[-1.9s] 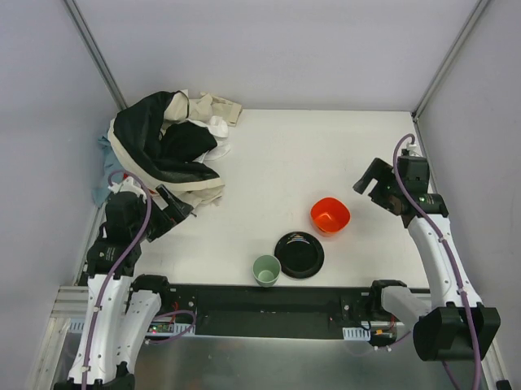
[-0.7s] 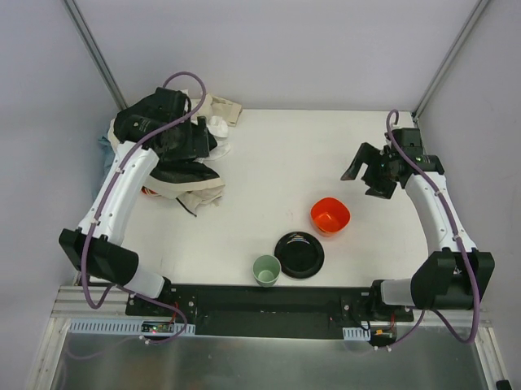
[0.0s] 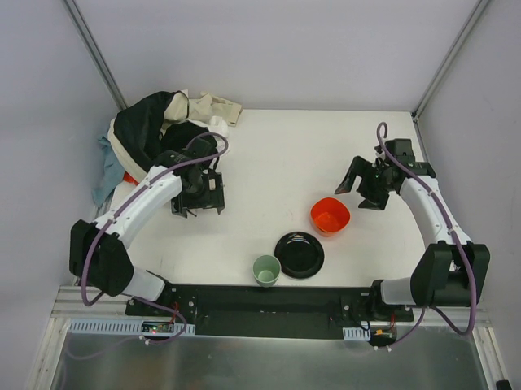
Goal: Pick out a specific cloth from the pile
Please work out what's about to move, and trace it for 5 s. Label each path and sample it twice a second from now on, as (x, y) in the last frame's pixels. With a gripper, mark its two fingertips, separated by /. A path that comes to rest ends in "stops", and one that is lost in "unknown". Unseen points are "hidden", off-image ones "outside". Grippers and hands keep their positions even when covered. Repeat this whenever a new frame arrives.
cream and black jacket: (160, 149) (160, 149) (159, 149) (158, 145) (154, 136) (145, 129) (146, 139) (150, 154) (152, 173) stops
black cloth: (186, 141) (186, 141) (185, 141) (185, 141) hidden (184, 117) (181, 128) (183, 136) (184, 141) stops
robot's left gripper: (188, 216)/(217, 212) (200, 207)/(226, 205) (191, 198)/(211, 194) (205, 196)/(205, 196) (206, 131)/(206, 131) (131, 113)/(131, 113) (129, 156)/(142, 145) (143, 151)/(168, 135) (183, 171)/(209, 160) (188, 185)/(212, 174) (183, 178)/(201, 169)
robot's right gripper: (338, 192)/(360, 200) (337, 198)/(360, 206) (336, 198)/(358, 206) (337, 188)/(359, 195) (337, 188)/(360, 196) (336, 185)/(359, 191) (332, 182)/(356, 188) (331, 183)/(354, 189) (330, 185)/(352, 190) (329, 188)/(352, 193) (329, 189)/(351, 195)

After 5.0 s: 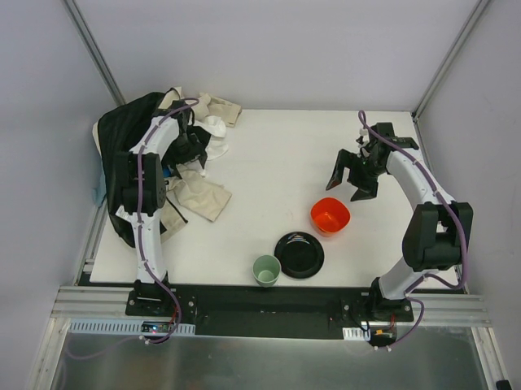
cream and black jacket: (151, 173) (151, 172) (163, 157) (168, 149) (146, 163) (143, 169) (146, 171) (150, 173) (151, 173) (152, 172) (161, 146)
black cloth: (184, 141) (185, 141) (183, 135) (181, 128) (172, 132) (170, 138) (171, 143) (175, 151) (181, 155) (182, 154) (172, 102)
robot's left gripper: (182, 178)/(201, 168) (195, 176)/(195, 176) (208, 142)/(208, 142) (172, 101)/(172, 101) (113, 129)/(113, 129) (117, 159)/(117, 159) (118, 176)/(136, 156) (146, 204)/(166, 186) (154, 215)/(173, 203) (159, 202)/(167, 197) (154, 128)/(161, 122)
robot's right gripper: (329, 189)/(351, 194) (328, 188)/(351, 193) (328, 186)/(351, 191) (326, 179)/(349, 184) (307, 167)/(329, 169) (274, 161)/(296, 160) (270, 169)/(293, 168) (272, 176)/(295, 175) (275, 177)/(298, 175) (284, 176)/(306, 175) (286, 176)/(309, 175)

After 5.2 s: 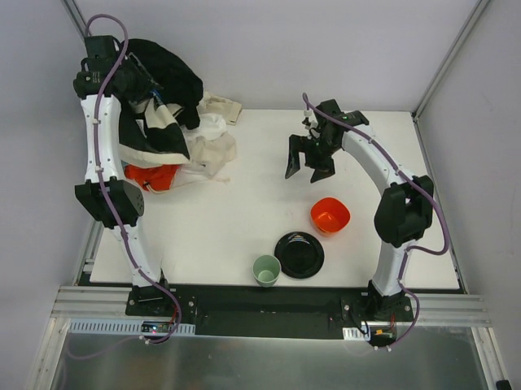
cream and black jacket: (164, 134) (165, 132) (165, 140) (167, 141) (167, 141) (167, 141) (167, 141) (168, 139) (168, 135) (168, 127) (168, 122)
black cloth: (167, 78) (168, 67) (177, 95) (176, 94) (172, 94) (171, 94) (171, 94) (171, 93) (171, 91) (171, 87) (172, 87)
blue-grey cloth: hidden hidden (116, 164) (116, 164) (116, 164) (116, 164) (116, 164) (118, 163) (120, 161) (124, 160) (128, 158)
robot's left gripper: (153, 94)/(159, 86) (153, 76)/(158, 69) (165, 120)/(170, 113) (158, 103)/(170, 79) (164, 111)/(179, 87) (181, 196)/(198, 175) (179, 180)/(197, 161) (181, 177)/(193, 166) (188, 164)/(188, 164) (177, 113)/(177, 113) (155, 101)/(156, 99)
robot's right gripper: (288, 176)/(310, 176) (291, 180)/(314, 180) (292, 180)/(315, 179) (292, 180)/(315, 179) (293, 182)/(315, 182) (292, 182)/(314, 181) (292, 182)/(314, 182) (292, 182)/(315, 182) (293, 182)/(315, 181) (283, 160)/(305, 159) (228, 160)/(247, 159)

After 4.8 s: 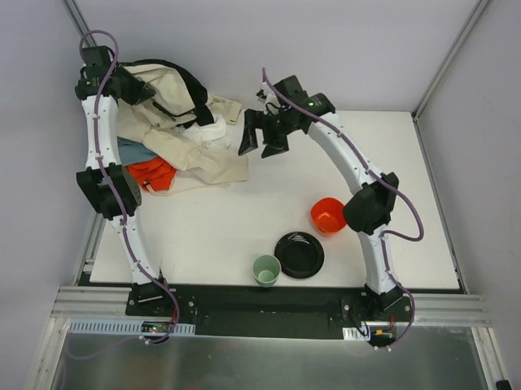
cream and black jacket: (168, 119) (168, 128) (166, 131) (166, 132) (164, 125) (159, 108) (156, 99) (157, 101) (157, 101) (158, 119) (158, 133)
robot's left gripper: (154, 92)/(154, 92) (162, 130)/(172, 110) (183, 156)/(201, 137) (192, 182)/(211, 166) (209, 153)/(209, 153) (170, 100)/(170, 100) (150, 72)/(150, 72) (155, 76)/(155, 76) (157, 76)/(157, 76) (159, 133)/(166, 113) (143, 163)/(159, 141)
robot's right gripper: (241, 152)/(261, 149) (225, 160)/(245, 160) (232, 169)/(252, 169) (238, 167)/(259, 166) (243, 165)/(263, 165) (218, 167)/(236, 171) (182, 172)/(196, 183) (171, 176)/(181, 187) (172, 168)/(179, 178) (179, 161)/(186, 173) (203, 145)/(209, 160)

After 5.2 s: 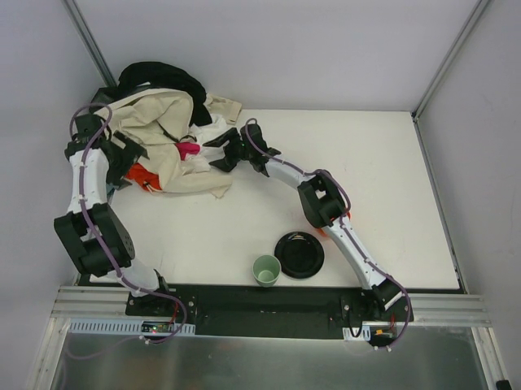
orange cloth: (151, 172) (160, 170) (178, 165) (190, 163) (189, 164) (188, 165) (185, 164) (195, 159) (205, 145) (258, 112) (345, 66)
cream and black jacket: (158, 137) (166, 132) (184, 120) (194, 113) (192, 112) (190, 112) (189, 112) (189, 108) (188, 108) (191, 113) (197, 118)
blue-grey cloth: (130, 158) hidden hidden (147, 161) (147, 165) (147, 168) (147, 168) (152, 172) (155, 176) stops
pink cloth: (183, 149) (192, 145) (210, 134) (221, 128) (221, 129) (221, 130) (221, 131) (225, 125) hidden hidden (211, 151)
white cloth: (205, 141) (205, 141) hidden hidden hidden (234, 127) (234, 127) hidden (234, 134) (235, 132) (239, 128)
robot's left gripper: (133, 184)/(147, 160) (145, 186)/(152, 167) (188, 167)/(190, 163) (202, 167)/(213, 148) (178, 155)/(187, 134) (180, 157)/(189, 136) (181, 163)/(191, 141) (180, 164)/(190, 143) (176, 168)/(186, 148) (174, 175)/(184, 155) (173, 177)/(183, 157)
robot's right gripper: (203, 146)/(210, 161) (220, 141)/(228, 155) (231, 131)/(242, 143) (227, 140)/(240, 149) (200, 172)/(213, 178) (195, 171)/(207, 180) (197, 171)/(197, 171) (214, 154)/(214, 154) (216, 122)/(216, 122) (252, 71)/(252, 71) outside

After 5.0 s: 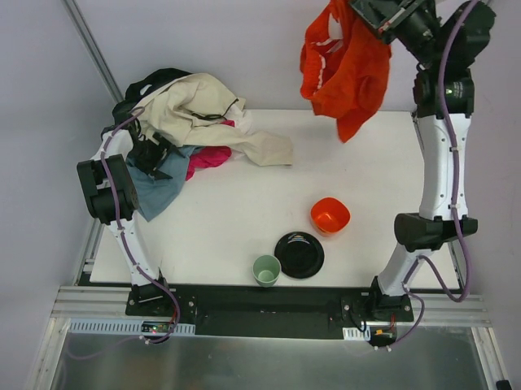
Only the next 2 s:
orange cloth: (345, 65) (364, 120) (375, 152) stops
robot's left gripper: (173, 177)/(183, 157) (173, 178)/(183, 158) (173, 156)/(187, 133) (164, 125)/(181, 105) (171, 147)/(197, 138)
robot's right gripper: outside (393, 48)/(393, 48) (375, 153)/(375, 153) (370, 152)/(391, 164) (385, 155)/(412, 167)

